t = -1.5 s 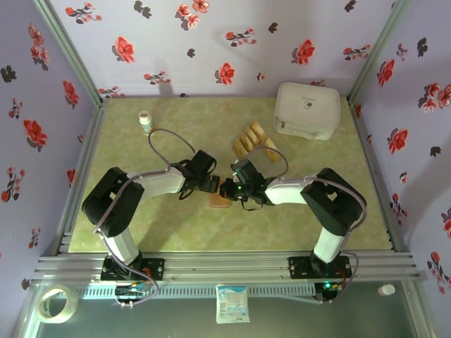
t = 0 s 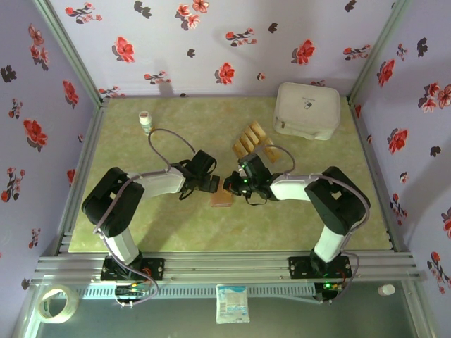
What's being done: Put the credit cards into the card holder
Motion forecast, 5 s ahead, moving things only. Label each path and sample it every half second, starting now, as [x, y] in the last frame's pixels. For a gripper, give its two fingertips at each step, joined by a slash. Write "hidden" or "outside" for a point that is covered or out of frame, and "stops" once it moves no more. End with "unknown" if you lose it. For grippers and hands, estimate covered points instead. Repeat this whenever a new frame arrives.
robot's right gripper: [224, 186]/[224, 186] [223, 187]/[223, 187] [221, 189]/[221, 189] [221, 189]/[221, 189] [222, 179]/[225, 180] [229, 180]/[239, 180] [227, 184]/[237, 184] stops

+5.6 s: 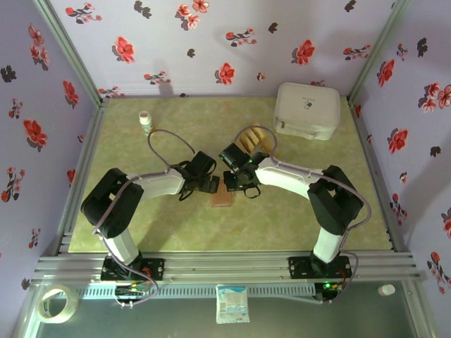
robot's left gripper: [190, 178]/[213, 183] [190, 178]/[213, 183] [190, 178]/[213, 183] [190, 178]/[213, 183] [190, 179]/[213, 183] [190, 178]/[213, 183] [190, 178]/[213, 183] [190, 179]/[213, 183] [191, 179]/[213, 184] [190, 179]/[212, 184] [178, 170]/[202, 172]
robot's right gripper: [231, 185]/[235, 185] [233, 185]/[233, 185] [234, 187]/[234, 187] [227, 186]/[227, 186] [222, 188]/[222, 188] [224, 188]/[224, 188] [223, 188]/[223, 188] [223, 189]/[223, 189] [222, 193]/[222, 193] [221, 193]/[229, 192] [226, 180]/[250, 178]

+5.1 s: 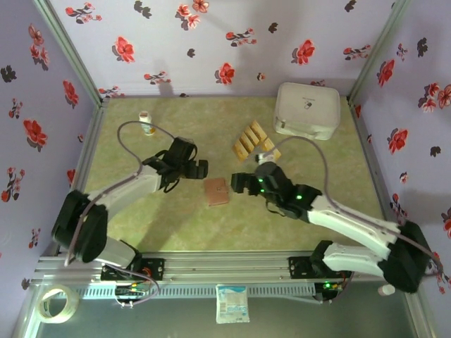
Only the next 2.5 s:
robot's left gripper: [177, 165]/[202, 167] [152, 164]/[178, 163] [112, 157]/[140, 152] [118, 162]/[143, 159] [123, 157]/[148, 155] [123, 157]/[148, 155]
robot's right gripper: [236, 176]/[260, 175] [299, 172]/[326, 181] [337, 171]/[361, 187] [326, 164]/[349, 176] [310, 156]/[334, 163] [309, 153]/[333, 160]

